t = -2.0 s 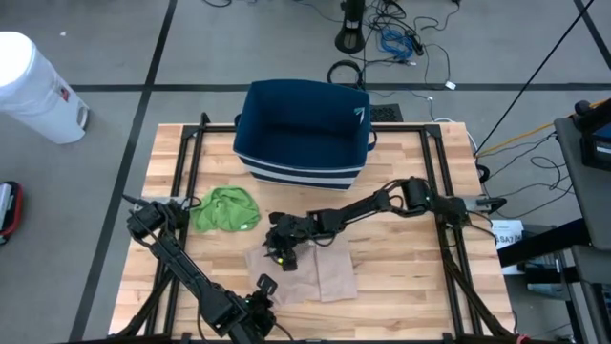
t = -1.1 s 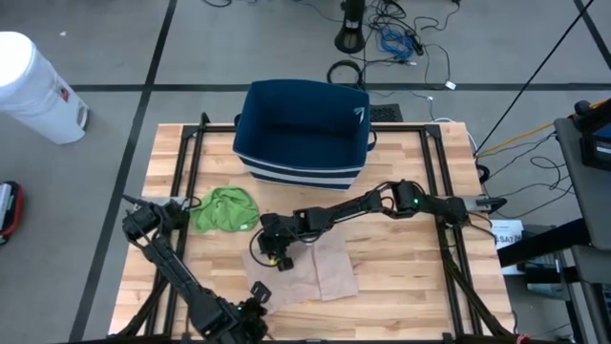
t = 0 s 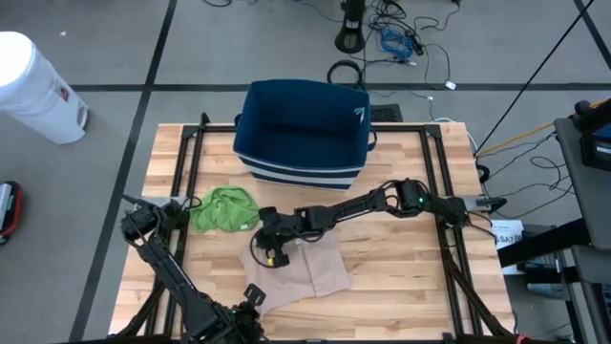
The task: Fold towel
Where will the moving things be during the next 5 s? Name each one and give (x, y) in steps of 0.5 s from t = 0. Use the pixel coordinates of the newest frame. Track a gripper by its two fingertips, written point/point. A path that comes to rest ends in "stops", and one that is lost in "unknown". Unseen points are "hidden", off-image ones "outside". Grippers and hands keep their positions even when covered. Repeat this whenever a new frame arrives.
pink towel: (291, 270) (291, 270) (291, 270) (295, 268) (299, 266) (302, 264) stops
robot's left gripper: (258, 317)/(258, 317) (258, 317)/(258, 317) (257, 319)/(257, 319) (268, 317)/(268, 317) (292, 303)/(292, 303) (292, 300)/(292, 300) (291, 308)/(291, 308) (305, 292)/(305, 292) (319, 276)/(318, 277) (326, 273)/(321, 283) (297, 280)/(292, 291)
robot's right gripper: (257, 242)/(257, 242) (271, 236)/(269, 226) (292, 262)/(289, 254) (289, 278)/(289, 269) (294, 279)/(294, 271) (303, 287)/(302, 278) (304, 285)/(304, 277) (310, 294)/(310, 285) (320, 293)/(320, 284) (328, 296)/(328, 288) (333, 299)/(332, 290)

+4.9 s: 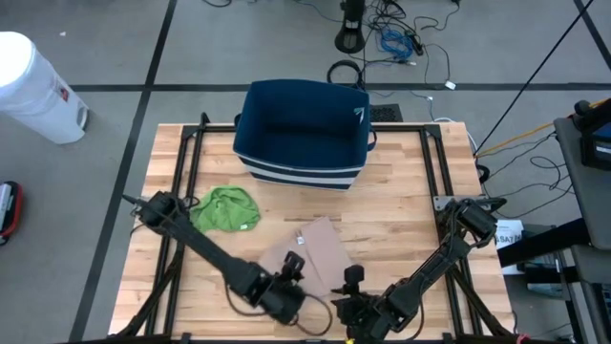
pink towel: (305, 264) (303, 265) (301, 266) (301, 266) (301, 266) (301, 266) (301, 266) (311, 269) (330, 273) (339, 274) (339, 274)
robot's left gripper: (304, 278)/(299, 288) (265, 280)/(261, 291) (252, 276)/(249, 287) (261, 275)/(258, 285) (269, 273)/(266, 284) (272, 274)/(269, 285) (272, 274)/(269, 285) (283, 268)/(280, 279) (281, 274)/(277, 284) (286, 273)/(282, 283) (307, 264)/(302, 273)
robot's right gripper: (332, 299)/(332, 291) (327, 297)/(327, 289) (337, 282)/(338, 274) (359, 281)/(361, 273) (358, 282)/(361, 274) (355, 276)/(357, 270) (356, 274)/(356, 273) (367, 272)/(367, 272) (391, 266)/(391, 266) (394, 265)/(399, 253) (347, 315)/(349, 301)

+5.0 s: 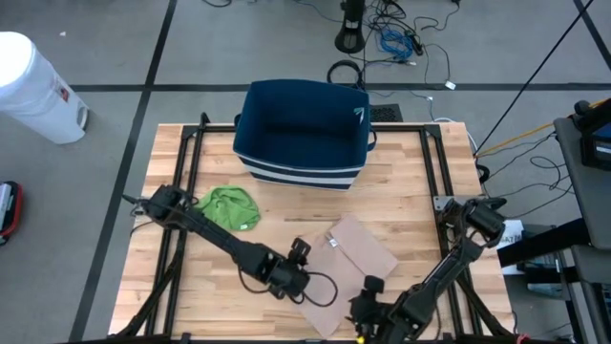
pink towel: (339, 274) (339, 274) (338, 276) (337, 279) (347, 271) (357, 263) stops
robot's left gripper: (307, 264)/(302, 273) (311, 263)/(304, 272) (300, 266)/(299, 266) (301, 274)/(301, 274) (317, 263)/(317, 263) (335, 238)/(335, 238) (344, 231)/(344, 231) (338, 232)/(338, 232) stops
robot's right gripper: (347, 315)/(349, 301) (340, 308)/(343, 297) (344, 306)/(344, 305) (350, 314)/(350, 314) (365, 300)/(365, 300) (379, 283)/(379, 283) (381, 279)/(381, 279) (374, 280)/(374, 280) (362, 288)/(362, 287) (373, 275)/(374, 274) (387, 281)/(388, 276)

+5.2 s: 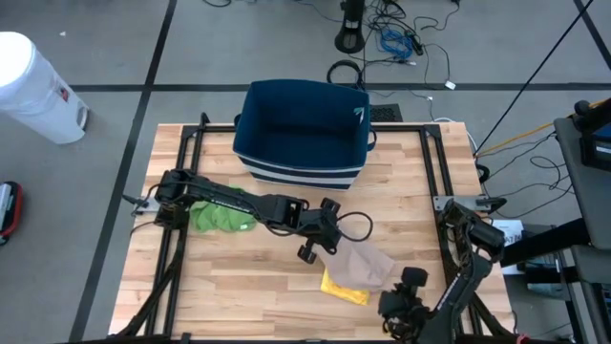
robot's left gripper: (335, 236)/(335, 236) (339, 227)/(338, 230) (340, 228)/(337, 237) (339, 230)/(336, 239) (337, 232)/(334, 241) (338, 232)/(334, 241) (338, 232)/(334, 241) (338, 232)/(334, 241) (338, 231)/(335, 241) (341, 231)/(338, 241) (346, 238)/(344, 247)
robot's right gripper: (395, 288)/(397, 283) (387, 322)/(389, 316) outside outside outside (393, 338)/(387, 333) (439, 326)/(431, 322) (471, 310)/(463, 308) (473, 300)/(467, 297) (431, 300)/(425, 296) (404, 306)/(399, 301)

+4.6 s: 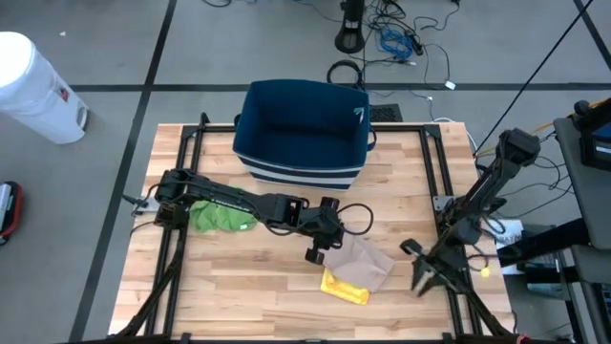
pink towel: (357, 259) (358, 260) (358, 261) (357, 261) (355, 261) (340, 250) (331, 247) (330, 248) (328, 248) (335, 245) (342, 241)
folded yellow towel: (348, 282) (348, 282) (348, 282) (348, 282) (344, 279) (325, 267) (315, 265) (315, 265) (315, 265) (323, 264) (331, 264)
robot's left gripper: (342, 231)/(339, 241) (347, 239)/(344, 248) (348, 240)/(345, 249) (345, 256)/(341, 264) (341, 256)/(337, 264) (312, 245)/(308, 252) (316, 236)/(313, 244) (316, 236)/(313, 245) (311, 236)/(308, 245) (310, 235)/(307, 244) (314, 232)/(311, 240)
robot's right gripper: (419, 297)/(413, 292) (398, 302)/(393, 297) (381, 276)/(378, 271) (382, 274)/(380, 269) (382, 276)/(379, 271) (380, 273)/(378, 268) (362, 261)/(360, 256) (347, 252)/(346, 247) (341, 245)/(341, 245) (355, 236)/(355, 236) (374, 244)/(375, 238)

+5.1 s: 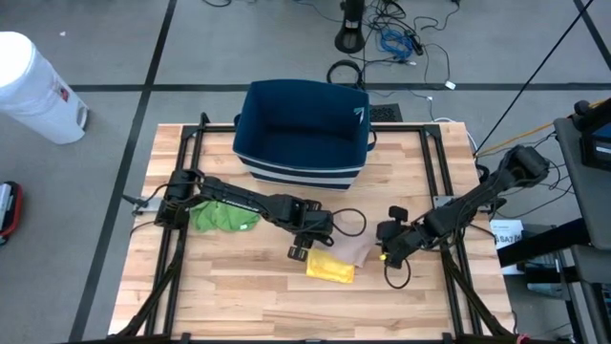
robot's right gripper: (377, 244)/(378, 236) (370, 267)/(368, 258) (353, 264)/(351, 256) (349, 260)/(348, 258) (366, 254)/(366, 254) (372, 265)/(370, 258) (372, 269)/(369, 256) (370, 266)/(367, 252) (370, 266)/(367, 252) (367, 269)/(364, 257) (362, 286)/(358, 274)

